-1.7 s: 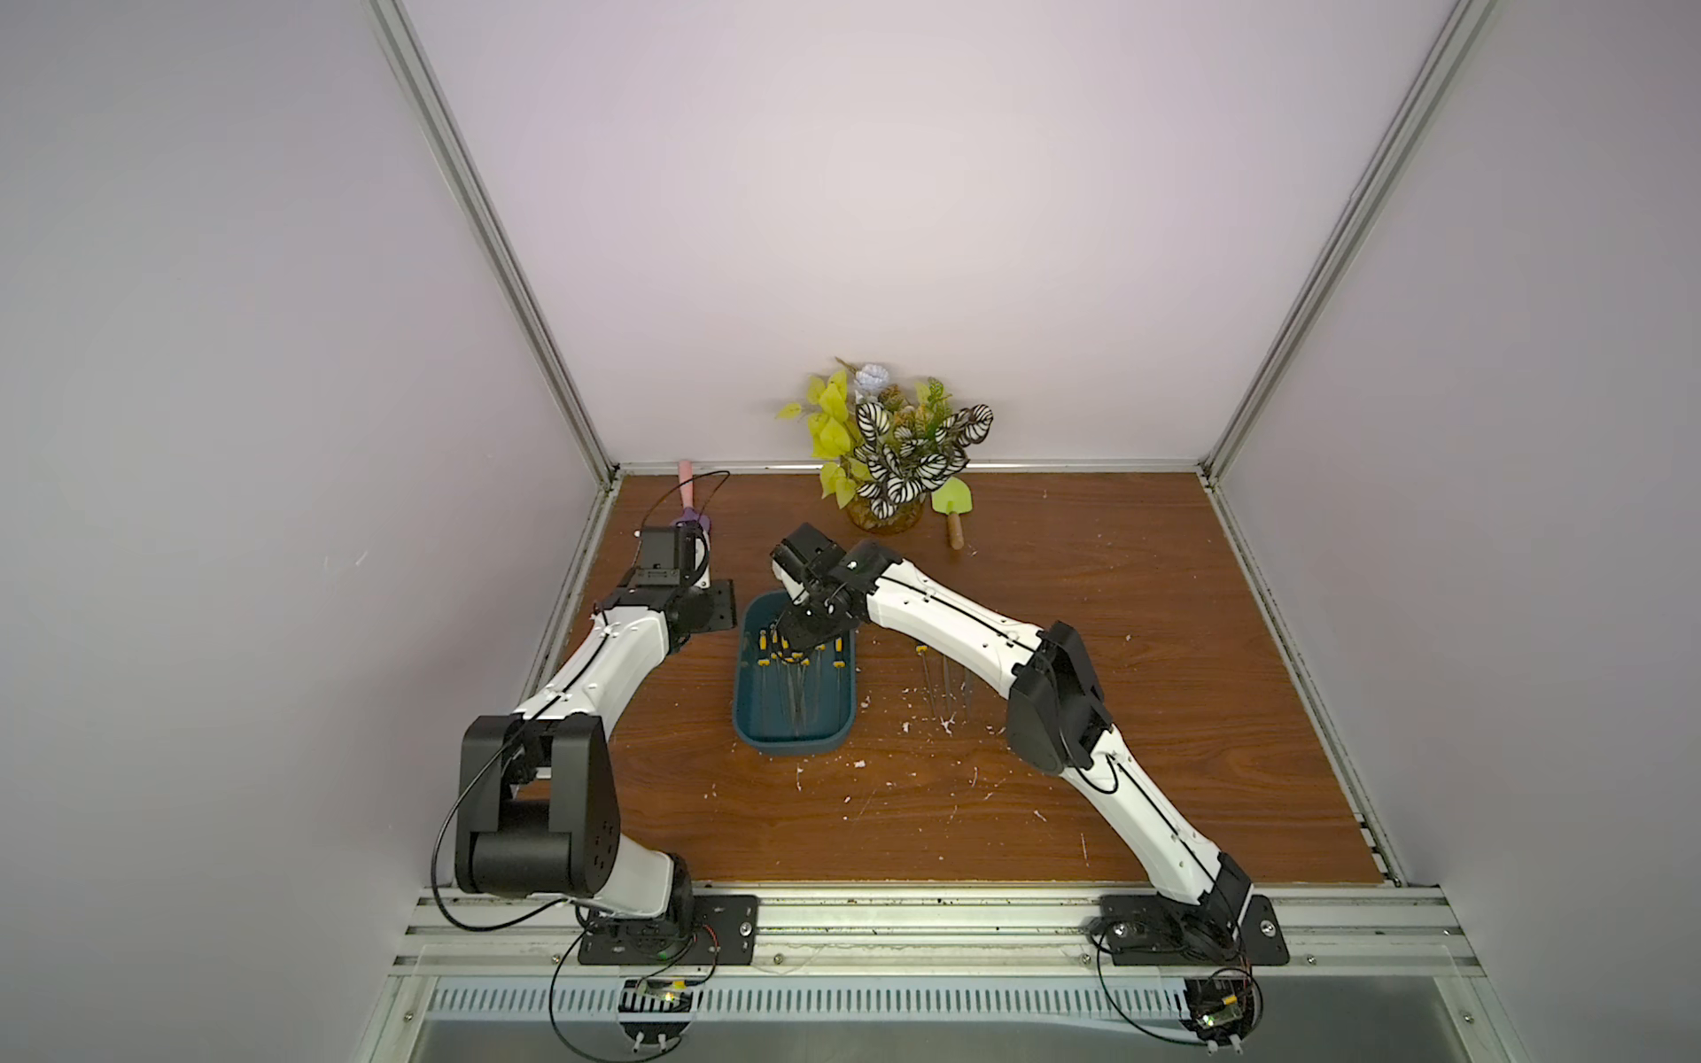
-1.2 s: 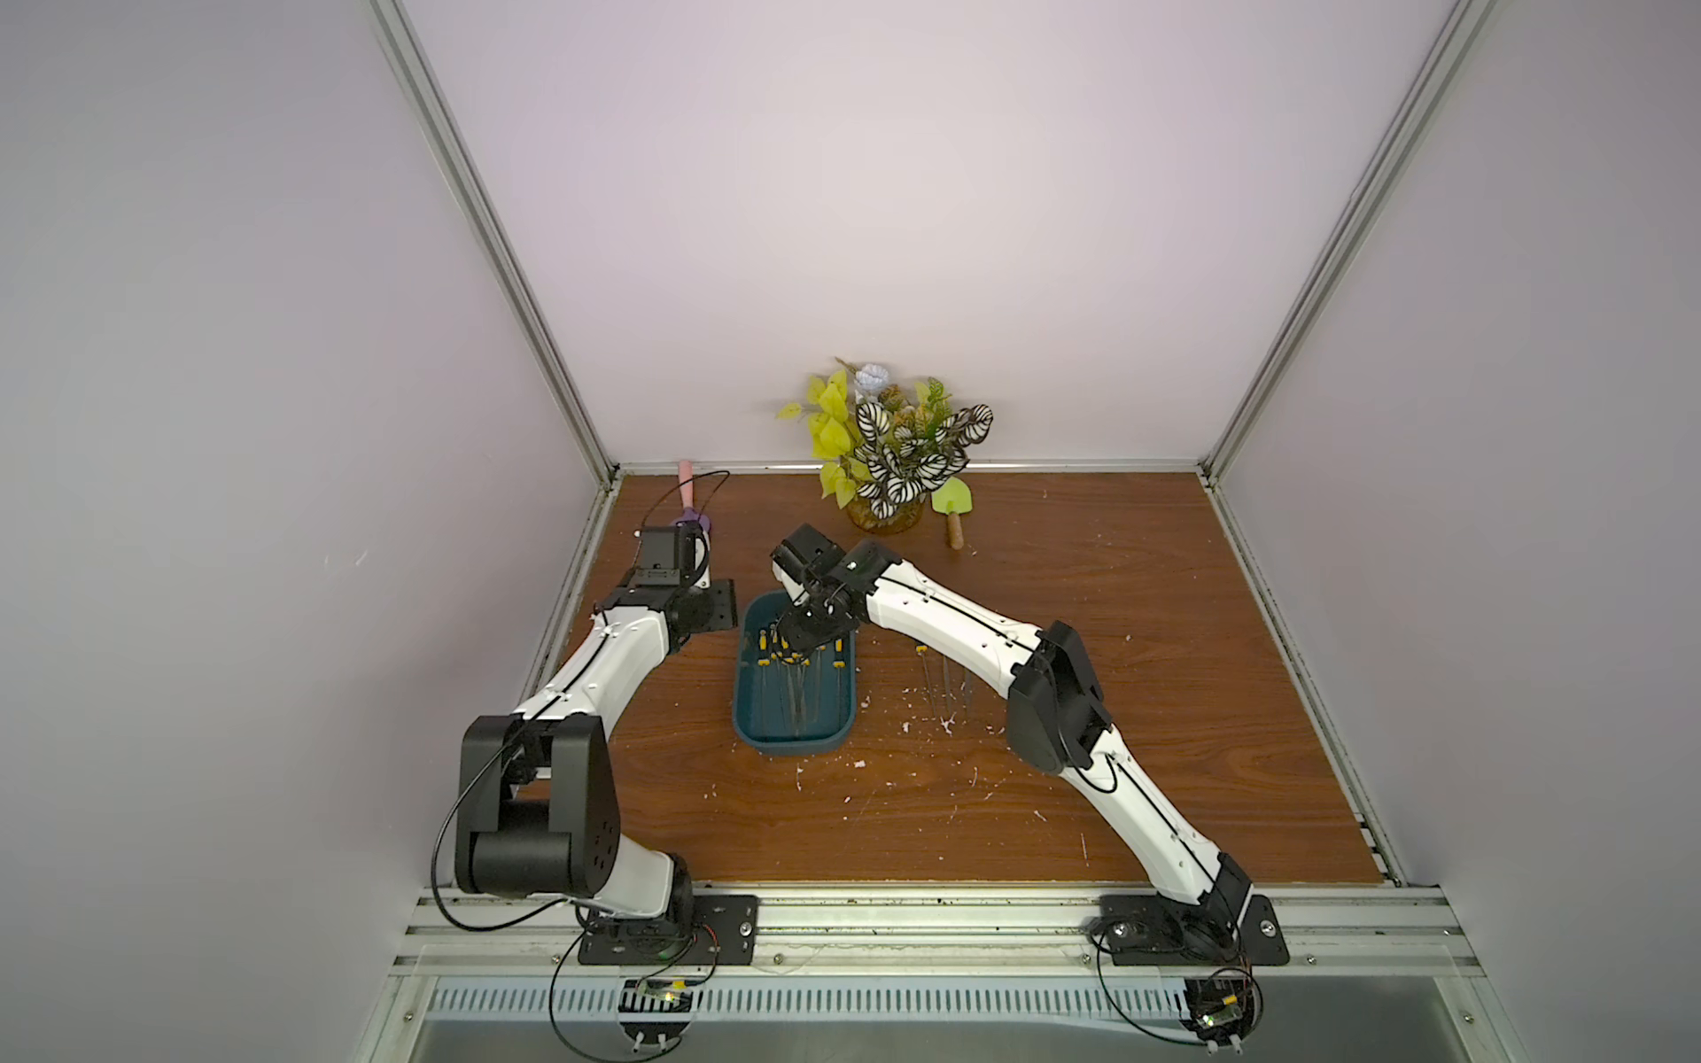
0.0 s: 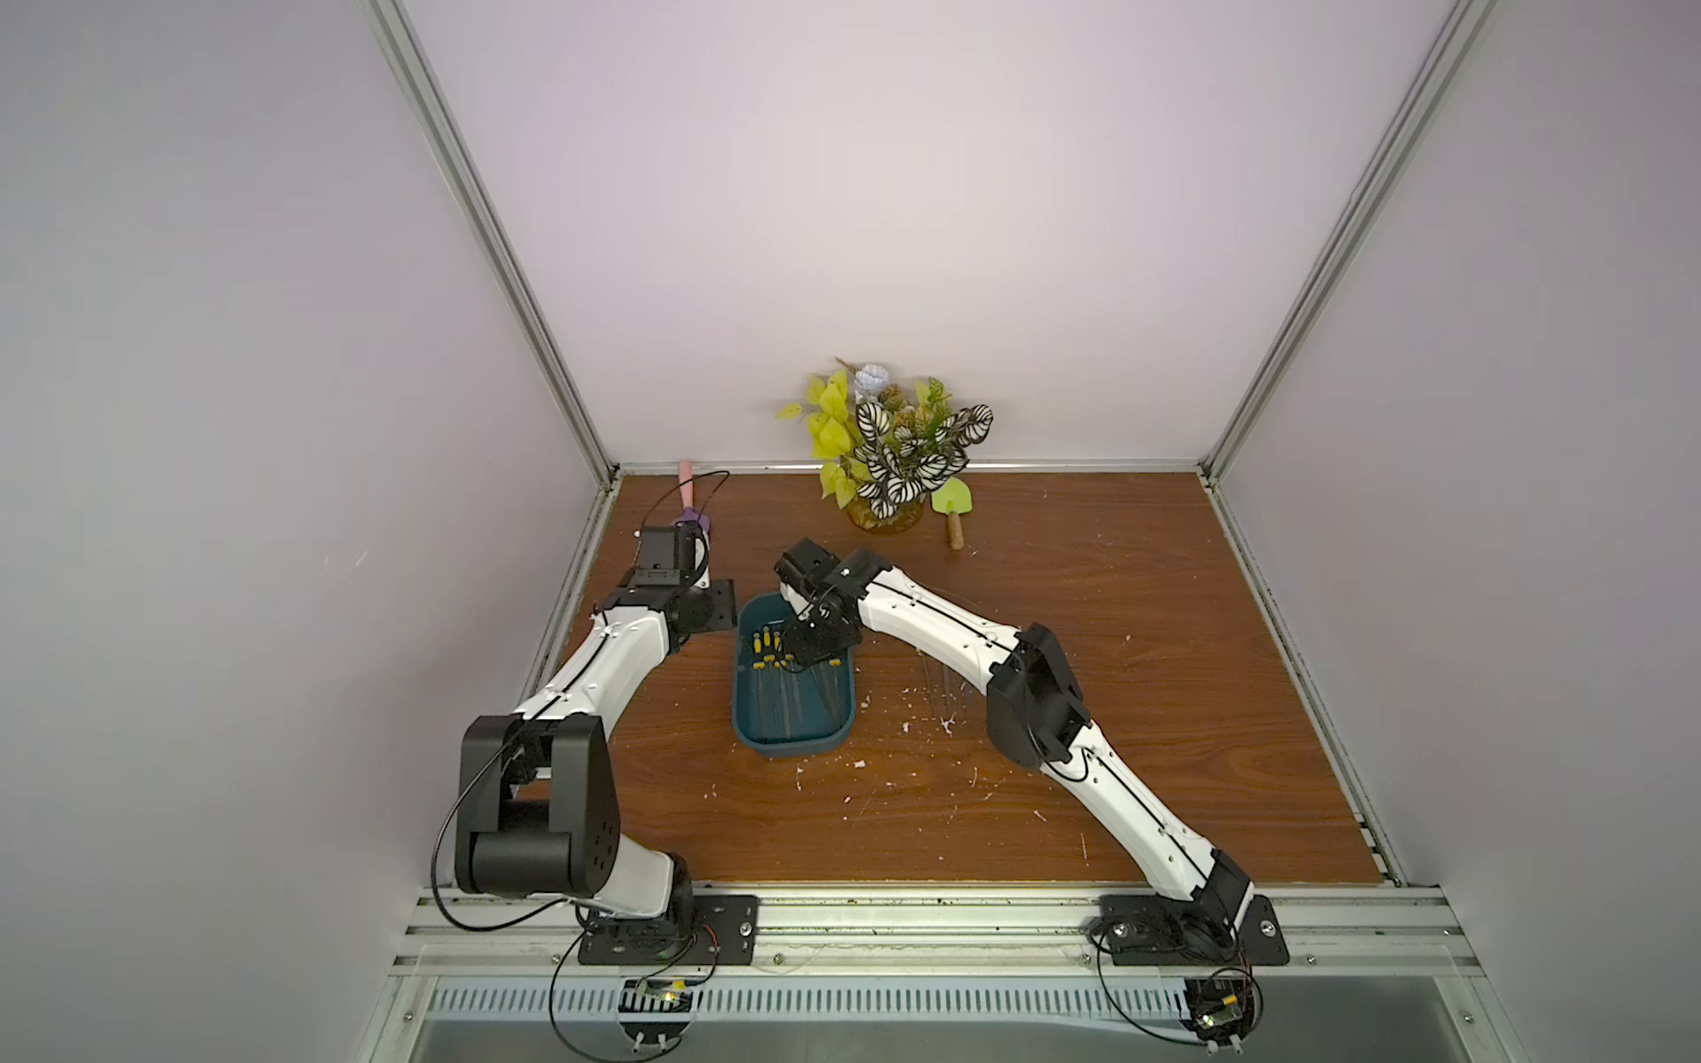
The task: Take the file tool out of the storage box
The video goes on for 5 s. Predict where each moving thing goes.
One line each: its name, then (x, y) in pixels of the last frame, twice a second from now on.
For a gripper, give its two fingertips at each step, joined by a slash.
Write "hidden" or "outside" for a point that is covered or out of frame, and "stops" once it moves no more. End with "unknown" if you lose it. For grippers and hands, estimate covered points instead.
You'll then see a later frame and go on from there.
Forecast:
file with black and yellow handle: (819, 664) (813, 648) (808, 632) (957, 651) (1005, 651) (996, 669) stops
robot's right gripper: (799, 657)/(807, 655) (799, 654)/(804, 652) (774, 615)/(780, 614) (915, 630)/(920, 629) (998, 634)/(1003, 635) (988, 650)/(993, 651) (993, 637)/(1007, 640) (963, 601)/(977, 601) (789, 609)/(804, 602) stops

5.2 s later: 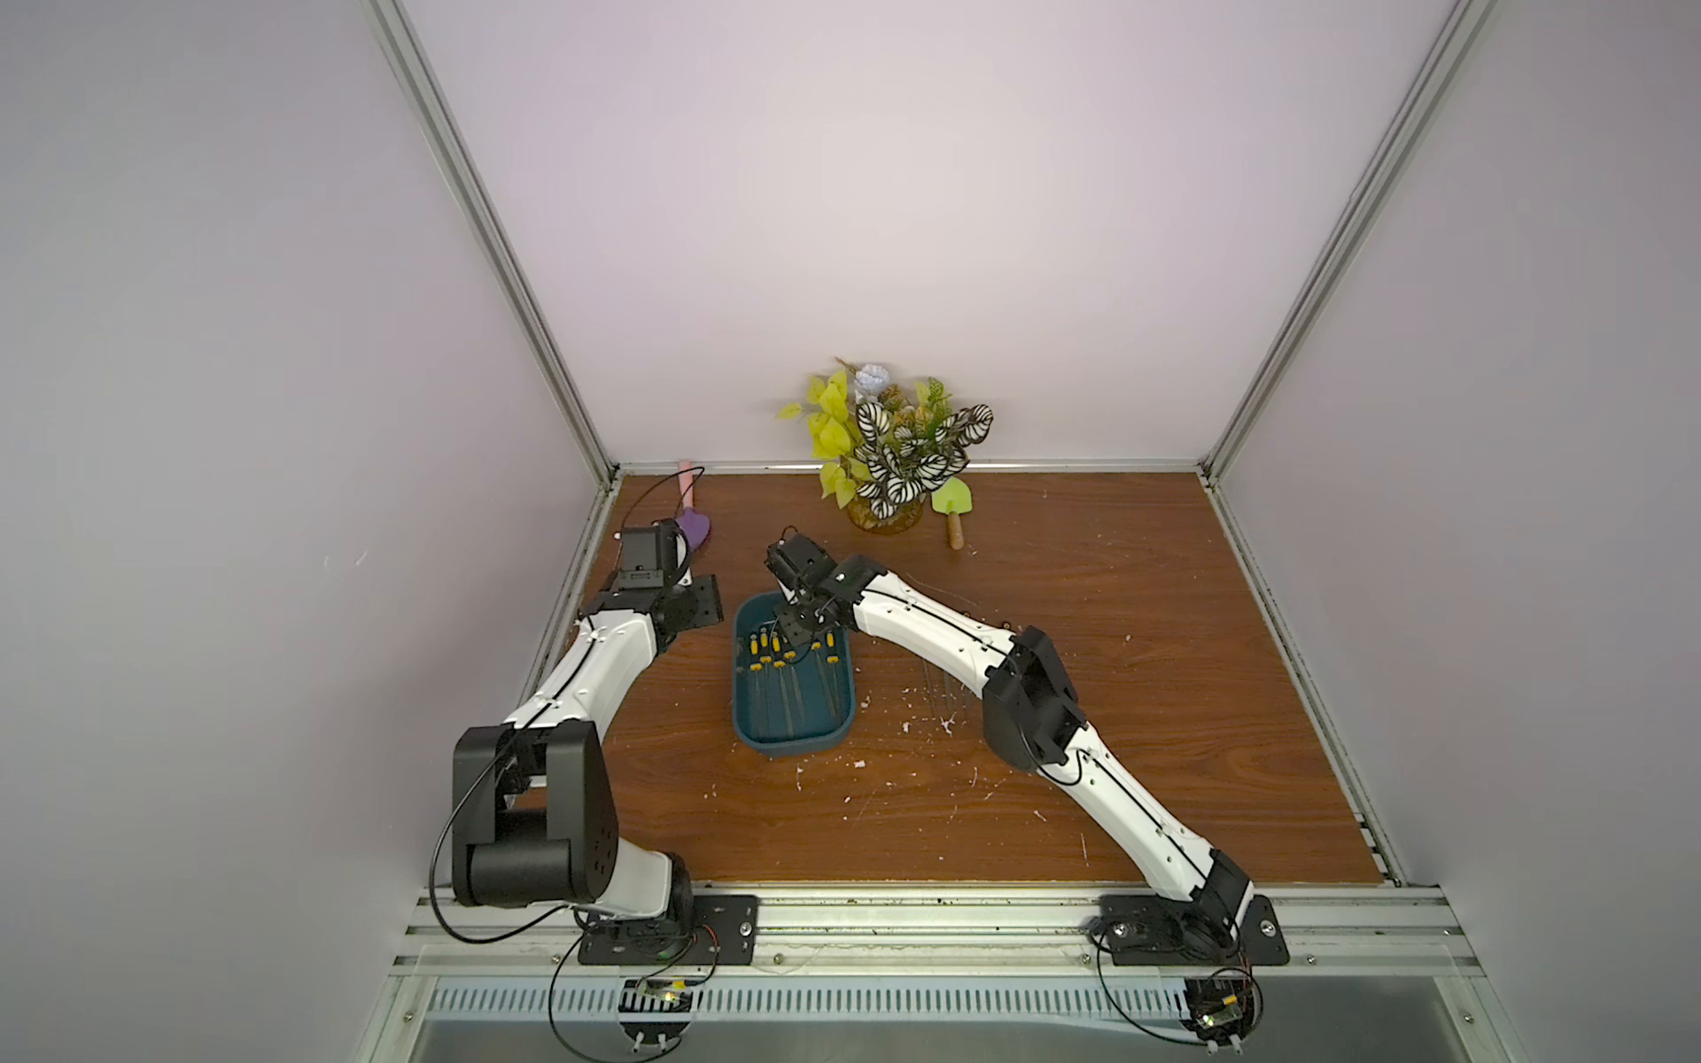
file with black and yellow handle: (816, 659) (815, 660) (813, 664) (811, 667) (811, 667) (812, 667) (817, 663) (839, 654) (945, 654) (1015, 654) (1029, 662)
robot's right gripper: (791, 622)/(807, 614) (787, 625)/(803, 617) (776, 634)/(792, 626) (783, 607)/(800, 599) (793, 633)/(809, 625) (791, 644)/(807, 635) (793, 643)/(799, 639) (765, 597)/(772, 594) (880, 580)/(888, 578) (1023, 615)/(1030, 616) (1020, 634)/(1028, 635)

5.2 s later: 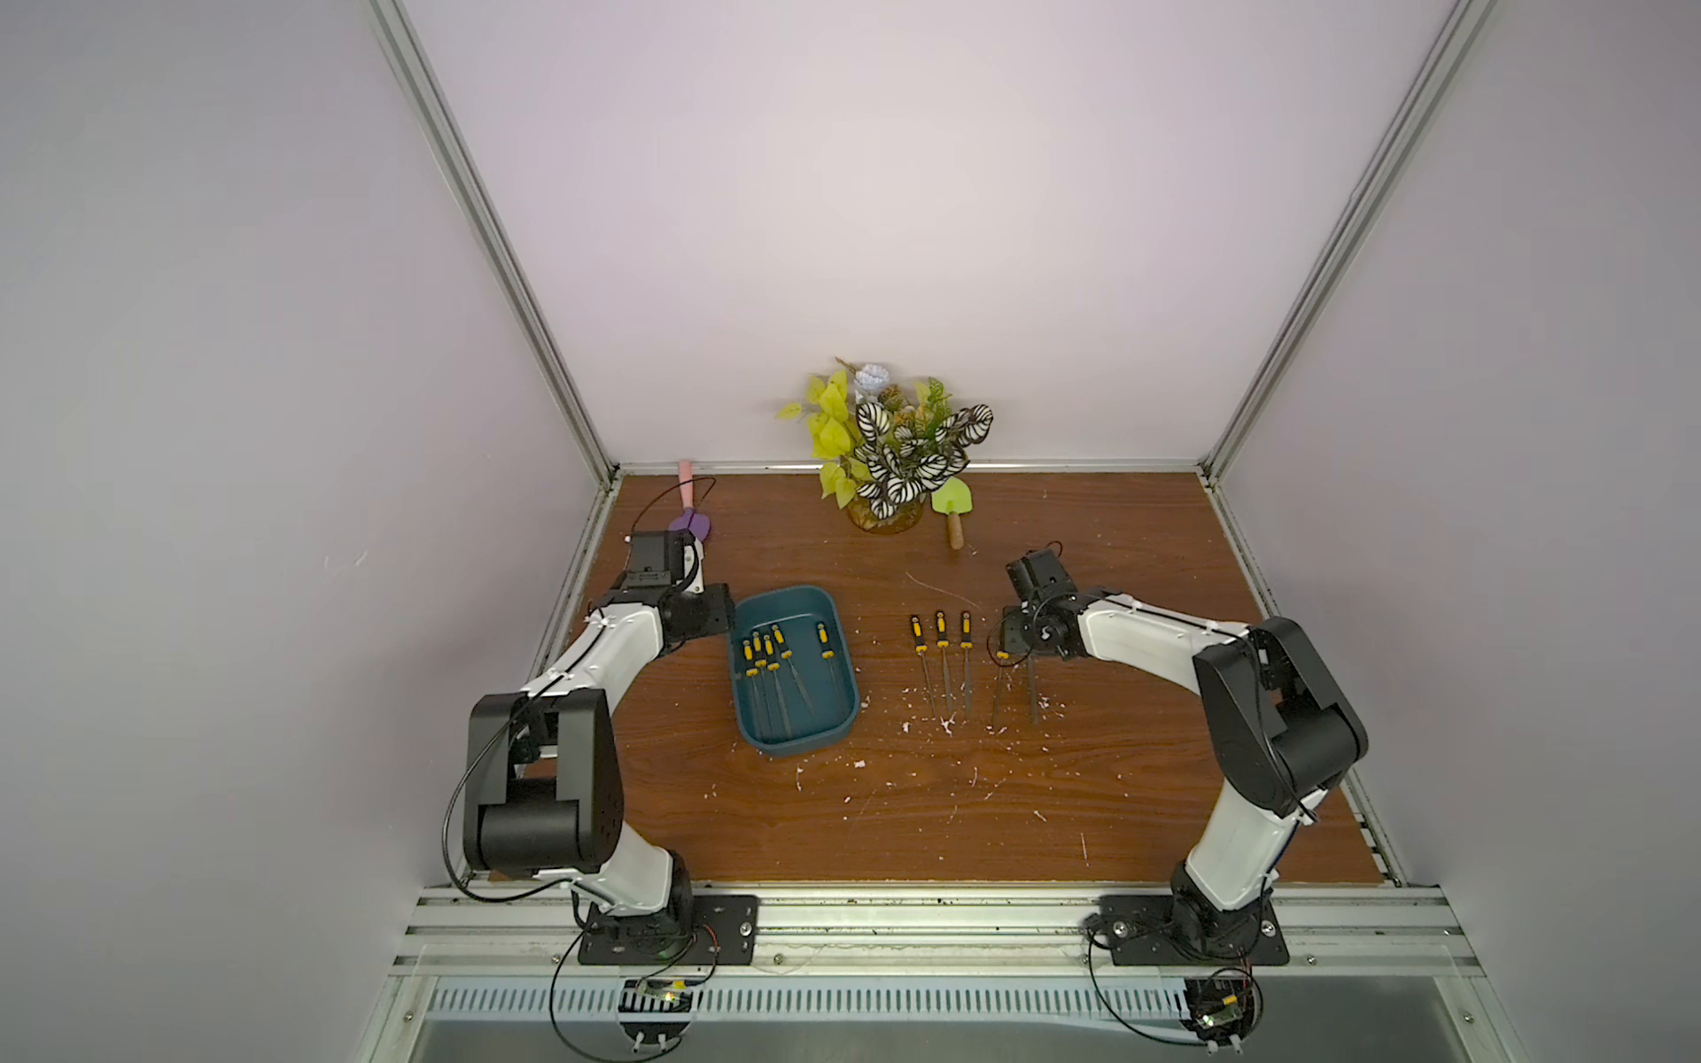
file with black and yellow handle: (792, 670) (792, 670) (792, 670) (792, 670) (792, 670) (792, 670) (788, 671) (788, 646) (875, 605) (1036, 639) (1063, 665)
robot's right gripper: (1021, 634)/(1029, 634) (1015, 627)/(1032, 628) (880, 562)/(896, 557) (758, 638)/(772, 629) (772, 640)/(786, 631) (772, 642)/(786, 632) (772, 647)/(786, 638) (768, 634)/(772, 631) (849, 544)/(854, 543) (1039, 609)/(1043, 610) (1051, 638)/(1054, 639)

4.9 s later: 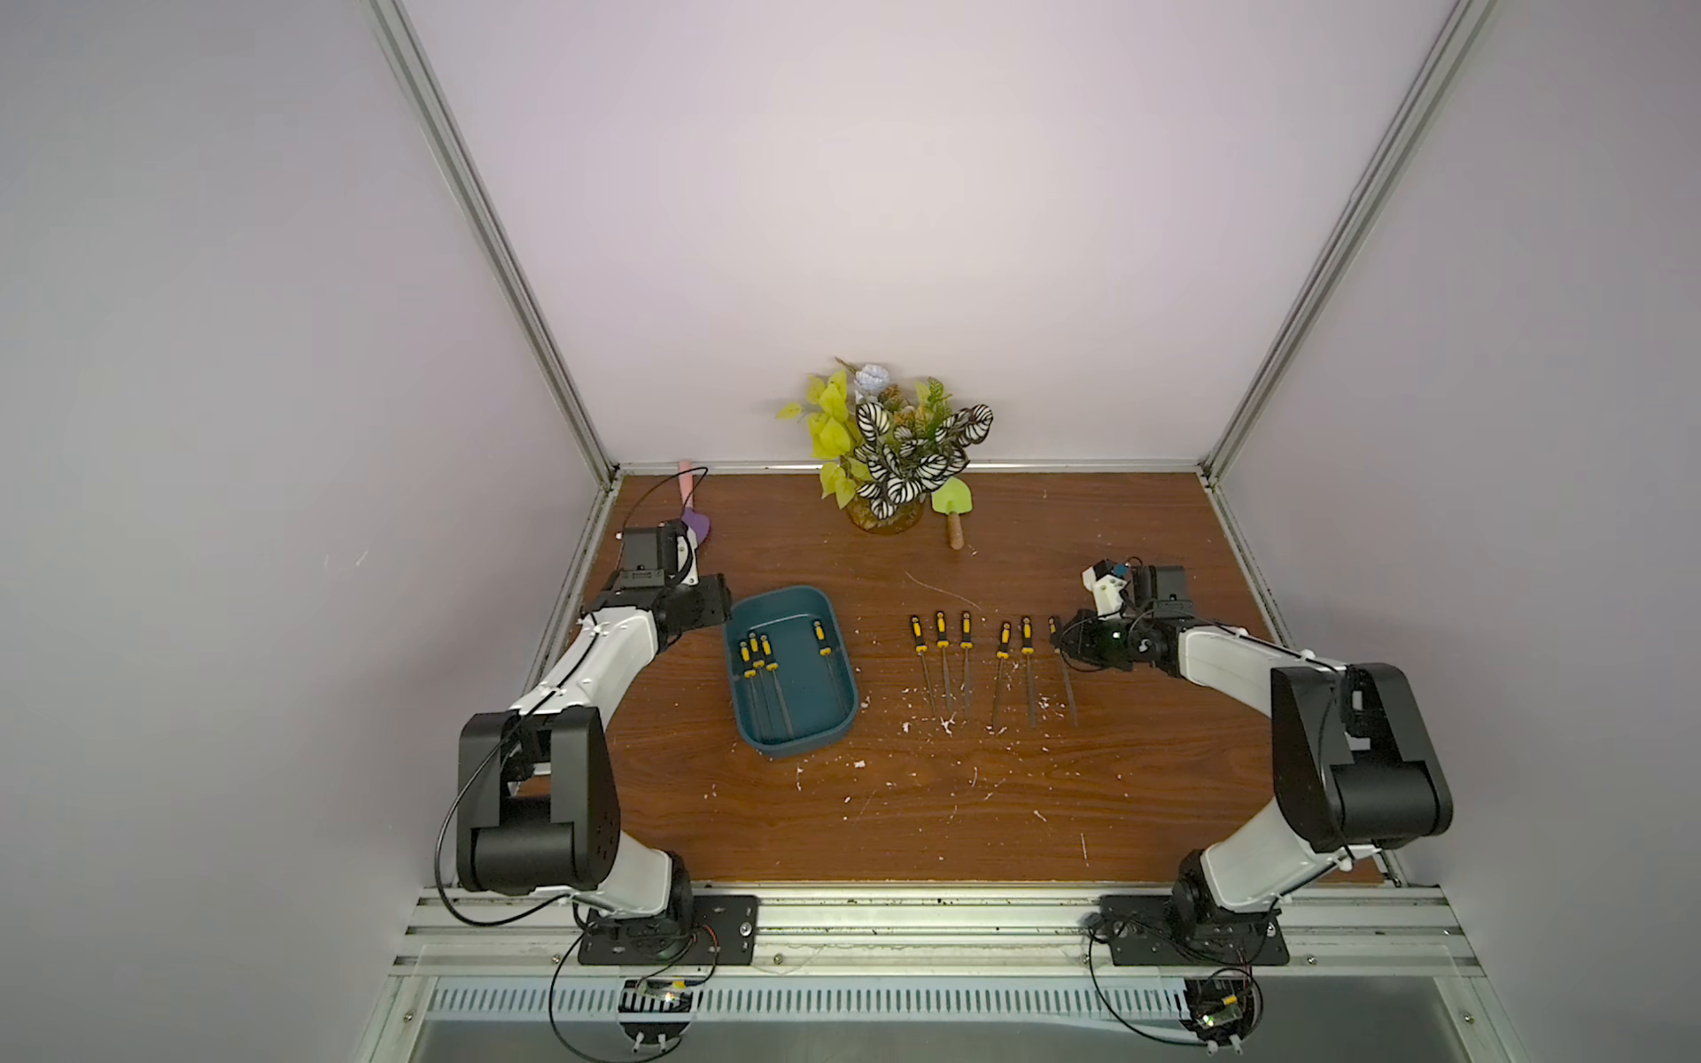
file with black and yellow handle: (776, 683) (776, 683) (776, 683) (776, 683) (776, 683) (776, 683) (776, 683) (792, 678) (804, 642) (825, 614) (876, 648)
robot's right gripper: (1052, 638)/(1055, 639) (1051, 635)/(1064, 638) (1054, 607)/(1069, 609) (852, 578)/(868, 571) (757, 642)/(773, 634) (757, 642)/(772, 633) (756, 646)/(771, 637) (767, 649)/(778, 642) (753, 613)/(758, 610) (840, 568)/(846, 567) (887, 631)/(893, 630)

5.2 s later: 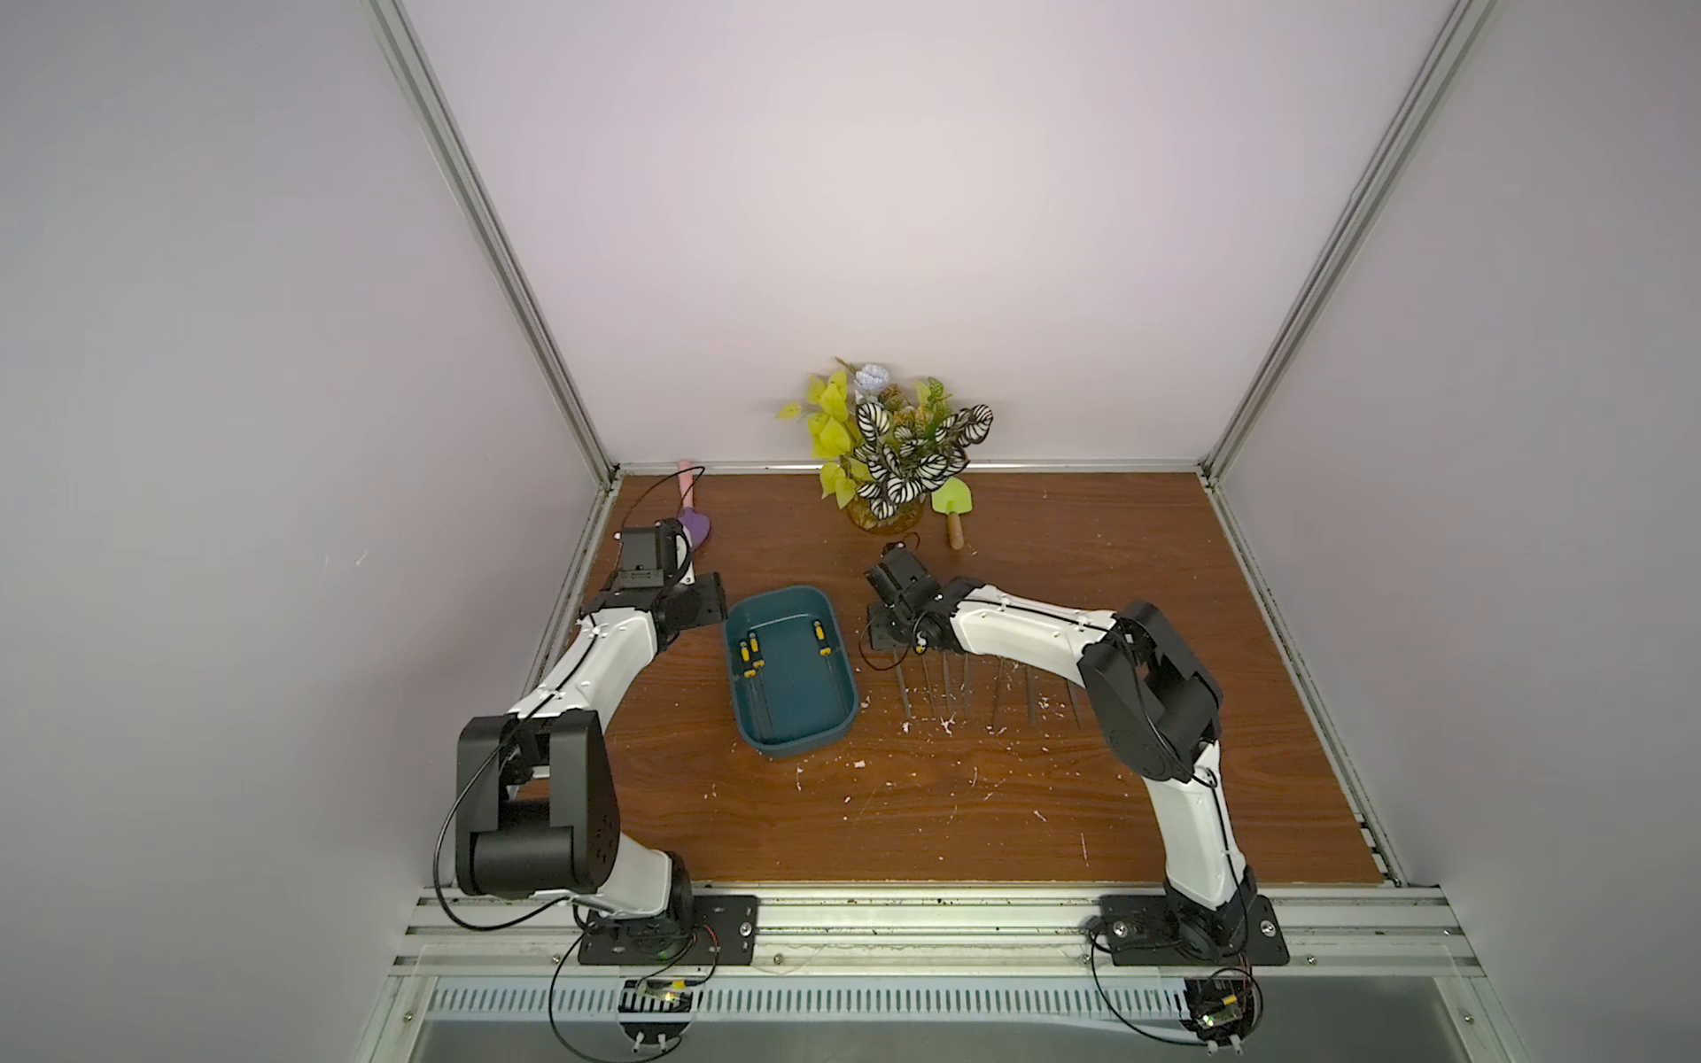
file with black and yellow handle: (763, 680) (763, 680) (763, 680) (763, 680) (763, 680) (763, 680) (763, 680) (776, 678) (776, 653) (912, 652) (1082, 656)
robot's right gripper: (883, 625)/(889, 624) (881, 631)/(891, 630) (854, 595)/(870, 593) (735, 621)/(751, 613) (747, 644)/(763, 637) (742, 643)/(758, 634) (753, 648)/(768, 638) (769, 640)/(775, 637) (755, 633)/(760, 630) (856, 542)/(862, 541) (1073, 629)/(1079, 629)

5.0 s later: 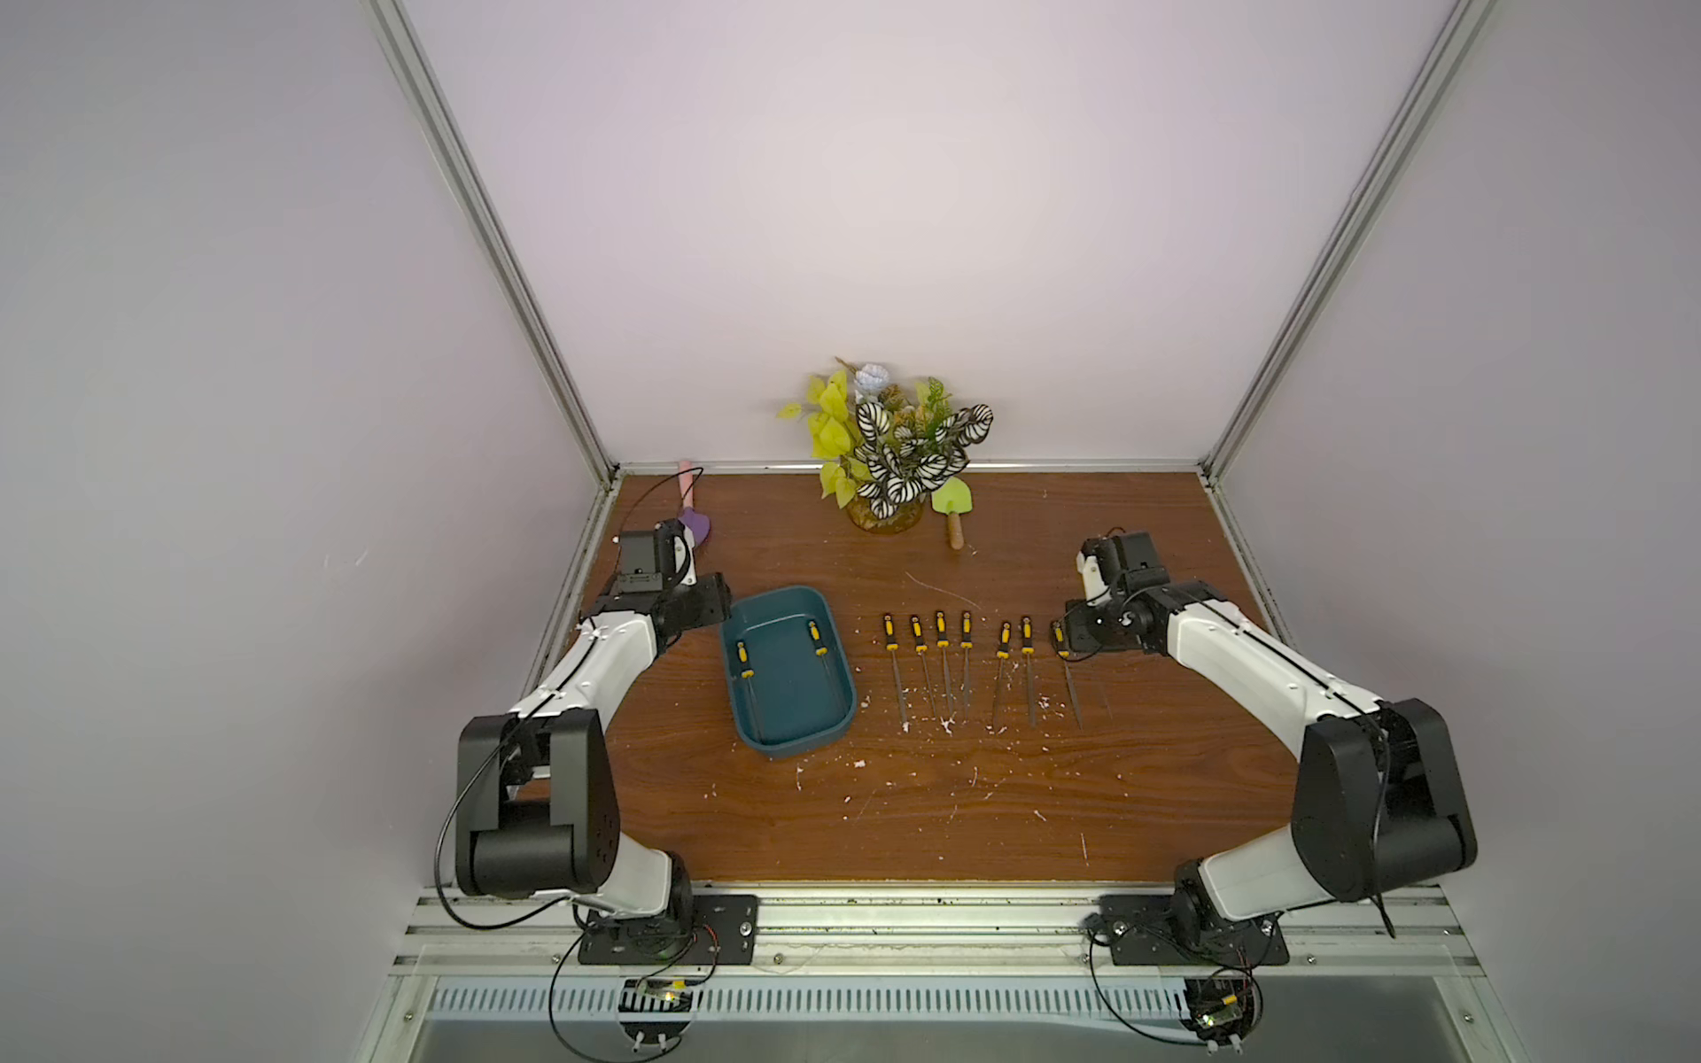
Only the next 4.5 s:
file with black and yellow handle: (749, 686) (749, 686) (749, 686) (749, 686) (749, 686) (749, 686) (749, 686) (751, 686) (760, 679) (765, 648)
robot's left gripper: (695, 602)/(728, 593) (696, 604)/(729, 594) (694, 605)/(728, 596) (691, 606)/(726, 596) (690, 603)/(725, 594) (646, 606)/(681, 591) stops
robot's right gripper: (1073, 629)/(1079, 629) (1090, 630)/(1096, 630) (1080, 633)/(1086, 632) (1076, 631)/(1091, 631) (916, 582)/(932, 577) (760, 635)/(778, 625) (730, 646)/(748, 636) (732, 662)/(749, 650) (757, 650)/(769, 642) (752, 625)/(756, 623)

